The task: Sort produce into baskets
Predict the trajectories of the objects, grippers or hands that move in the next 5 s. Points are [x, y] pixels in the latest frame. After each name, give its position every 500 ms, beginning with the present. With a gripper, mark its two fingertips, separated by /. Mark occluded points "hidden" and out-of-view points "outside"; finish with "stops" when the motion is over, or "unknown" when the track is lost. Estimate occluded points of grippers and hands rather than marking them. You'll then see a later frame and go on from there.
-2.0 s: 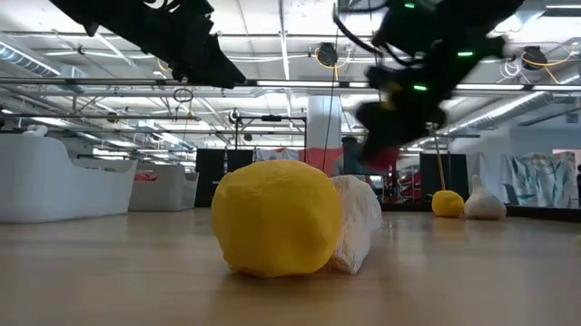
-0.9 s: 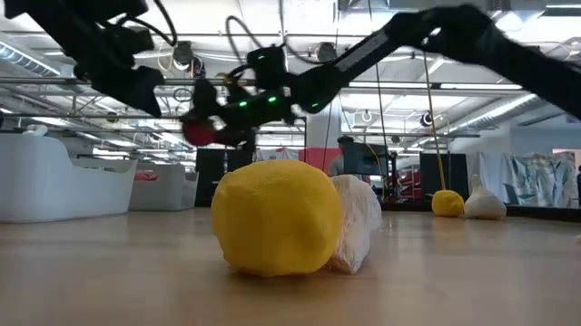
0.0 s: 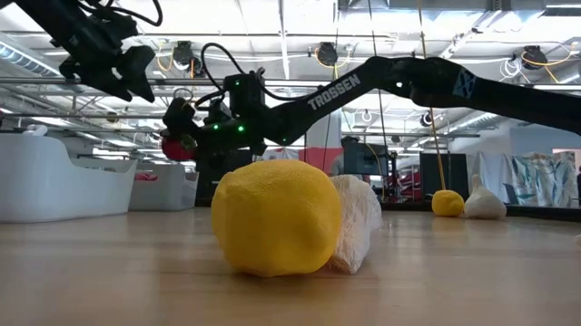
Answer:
red apple: [178, 146] [179, 165] [167, 170] [162, 170] stops
robot's left gripper: [133, 100]/[154, 100] [133, 100]/[155, 100] [132, 102]/[153, 103] [132, 103]/[153, 104] [133, 105]/[153, 105] [136, 103]/[155, 104] [165, 103]/[176, 95] [227, 88]/[228, 69] [307, 98]/[331, 71] [331, 150]/[366, 145] [323, 168]/[359, 167]
robot's right gripper: [163, 133]/[186, 153] [162, 133]/[188, 153] [153, 144]/[178, 161] [148, 137]/[163, 151] [150, 129]/[160, 139] [196, 123]/[205, 133] [302, 116]/[307, 116] [367, 41]/[361, 42] [448, 76]/[447, 78] stops

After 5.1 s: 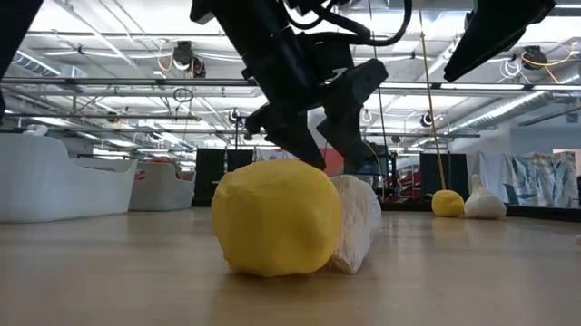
orange-yellow lemon: hidden hidden hidden [310, 146] [232, 57] [166, 65] [108, 103] [76, 126] [82, 125] hidden hidden
robot's left gripper: [324, 170]/[360, 169] [321, 207]/[357, 214] [324, 215]/[352, 223] [313, 175]/[328, 184] [225, 63]/[229, 60] [134, 75]/[138, 72] [63, 123]/[69, 124] [68, 137]/[74, 138] [76, 136]/[84, 136] [69, 140]/[82, 140] [91, 115]/[107, 109]
robot's right gripper: [447, 75]/[445, 82] [444, 71]/[442, 79] [443, 71]/[441, 78] [444, 71]/[442, 79] [443, 72]/[441, 79] [442, 70]/[440, 78] [435, 63]/[433, 72] [430, 61]/[428, 70] [430, 62]/[428, 70] [431, 62]/[428, 70] [437, 62]/[435, 73]

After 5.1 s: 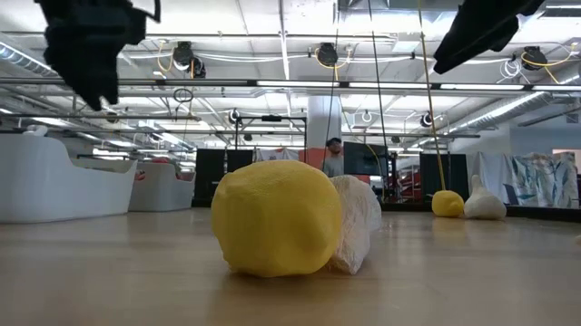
yellow lemon: [276, 218] [276, 218] [276, 218] [276, 218] [276, 218] [276, 218] [277, 218] [278, 216] [285, 216] [293, 216] [296, 213]
white garlic bulb: [338, 223] [338, 223] [338, 223] [338, 223] [338, 223] [338, 223] [378, 221] [457, 220] [460, 221] [454, 221] [452, 221]
robot's left gripper: [102, 111]/[118, 104] [167, 88]/[184, 72] [225, 90]/[234, 62] [257, 48]/outside [304, 61]/outside [331, 119]/[276, 74] [323, 187]/[261, 193] [312, 210]/[257, 232] [299, 237]/[250, 269] [295, 240]/[259, 264] [295, 240]/[259, 263]
robot's right gripper: [437, 62]/[435, 73] [433, 59]/[434, 71] [428, 52]/[429, 66] [426, 49]/[427, 64] [426, 52]/[426, 66] [437, 89]/[434, 97] [430, 84]/[424, 93] [411, 93]/[408, 99] [405, 96]/[403, 101] stops

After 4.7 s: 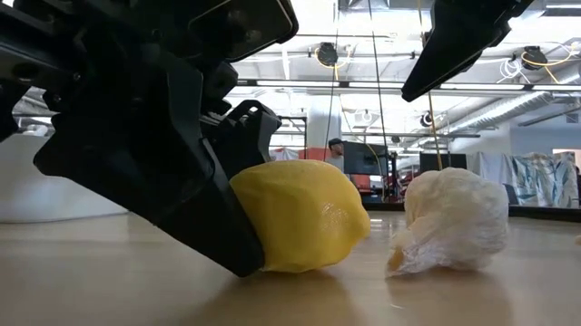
yellow lemon: [296, 216] [297, 212] [265, 153] [233, 95] [161, 62] [97, 78] [69, 113] hidden hidden hidden hidden
robot's left gripper: [295, 240]/[259, 263] [295, 233]/[259, 254] [297, 211]/[266, 218] [258, 159]/[226, 151] [156, 68]/[137, 54] [85, 82]/[80, 86] [46, 121]/[34, 134] [59, 129]/[41, 141] [98, 129]/[84, 136] [238, 125]/[244, 125] [268, 170]/[285, 170]
robot's right gripper: [405, 96]/[404, 101] [405, 96]/[404, 101] [406, 95]/[405, 101] [403, 92]/[402, 99] [393, 82]/[393, 91] [386, 74]/[385, 84] [385, 74]/[384, 83] [385, 74]/[384, 83] [386, 74]/[384, 83] [393, 69]/[393, 82] [475, 50]/[461, 68]

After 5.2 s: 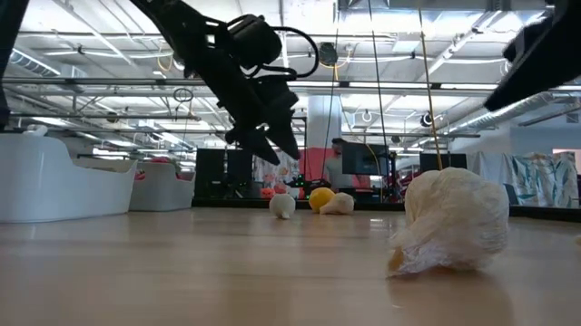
yellow lemon: [322, 200] [322, 200] [322, 199] [316, 199] [308, 200] [307, 200] [303, 192] [285, 150] [194, 93] hidden hidden
robot's left gripper: [278, 164]/[297, 158] [303, 169]/[327, 158] [306, 189]/[333, 184] [301, 195]/[328, 192] [294, 198]/[321, 198] [292, 200]/[317, 200] [294, 200]/[315, 200] [278, 153]/[295, 152] [193, 81]/[207, 80] [100, 116]/[112, 120] [92, 127]/[105, 136]
robot's right gripper: [502, 98]/[488, 110] [535, 139]/[519, 149] [560, 129]/[538, 143] [560, 129]/[538, 143] [561, 128]/[538, 142] [561, 128]/[538, 142] [553, 126]/[532, 139] [554, 124]/[532, 138] [536, 114]/[518, 129] [513, 115]/[501, 130] [495, 115]/[487, 130]

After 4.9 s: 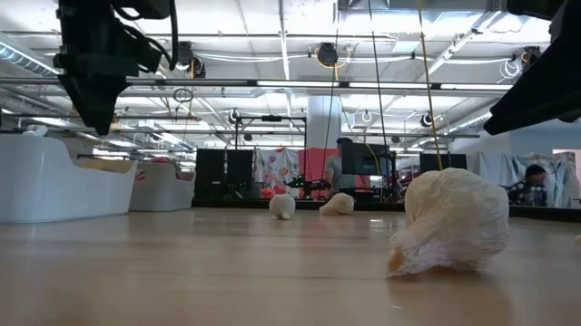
robot's left gripper: [92, 128]/[104, 135] [180, 118]/[190, 109] [303, 43]/[311, 5] [413, 37]/outside outside [579, 46]/outside [551, 97]/outside [552, 125]/outside [522, 130]/outside [509, 148]/outside [496, 168]/[574, 156]
robot's right gripper: [495, 117]/[487, 131] [495, 113]/[488, 130] [517, 105]/[507, 130] [515, 95]/[504, 123] [520, 102]/[506, 127] [522, 120]/[509, 139] outside [561, 151]/[556, 155] [494, 131]/[508, 131] [465, 145]/[480, 142] [439, 175]/[452, 174]

